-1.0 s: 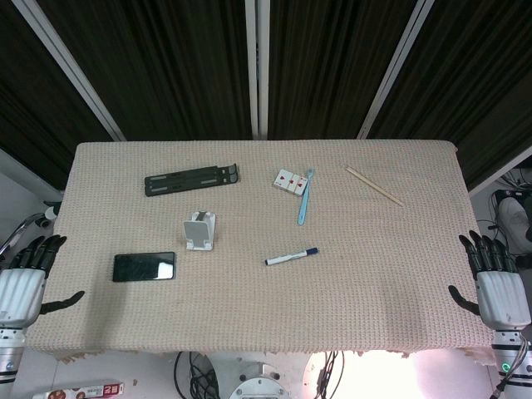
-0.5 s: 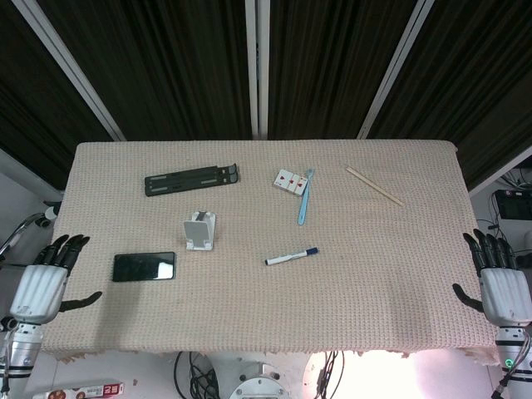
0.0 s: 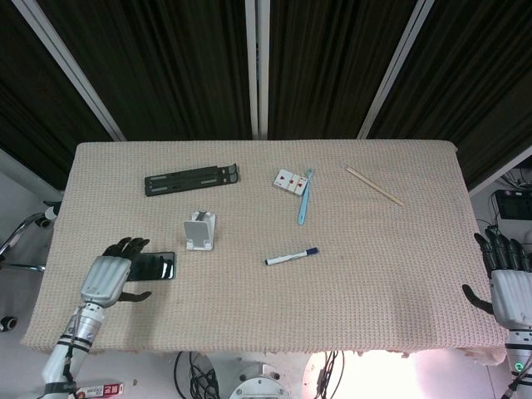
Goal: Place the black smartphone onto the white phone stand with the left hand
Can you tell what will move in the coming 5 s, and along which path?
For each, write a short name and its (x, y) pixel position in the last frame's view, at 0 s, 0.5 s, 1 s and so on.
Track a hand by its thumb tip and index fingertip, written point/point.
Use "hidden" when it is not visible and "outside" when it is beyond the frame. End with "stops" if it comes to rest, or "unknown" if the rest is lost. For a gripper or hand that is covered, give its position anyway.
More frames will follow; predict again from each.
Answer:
black smartphone: (144, 267) (144, 267) (144, 267) (144, 267) (144, 266) (145, 265) (145, 264) (144, 248) (149, 221) (193, 216) (199, 217)
left robot hand: (150, 293)/(149, 241) (154, 287)/(160, 239) (145, 288)/(150, 247) (147, 282)/(150, 247) (144, 281)/(145, 249) (140, 279)/(147, 249) (141, 279)/(146, 248) (141, 263)/(150, 233) (140, 234)/(157, 207) (179, 223)/(204, 196) (182, 219)/(209, 197)
right robot hand: (464, 285)/(476, 234) (473, 288)/(487, 235) (469, 288)/(482, 236) (466, 287)/(479, 236) (466, 287)/(478, 236) (467, 287)/(479, 237) (467, 287)/(478, 237) (469, 287)/(482, 236) (475, 285)/(489, 235) (485, 288)/(502, 238) (486, 289)/(505, 239)

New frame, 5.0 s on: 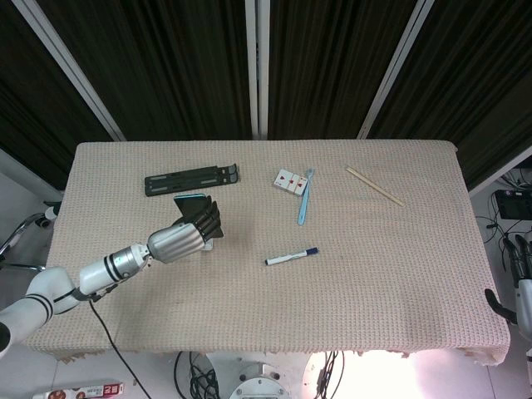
black smartphone: (199, 217) (197, 223) (194, 226) (197, 227) (195, 225) stops
left robot hand: (182, 219)/(209, 197) (183, 223)/(211, 204) (179, 226)/(207, 208) (183, 227)/(211, 209) (181, 225)/(209, 208) (178, 225)/(207, 207) (178, 224)/(207, 206) (176, 224)/(205, 208) (177, 225)/(206, 211) (178, 225)/(205, 218) (171, 223)/(191, 212)

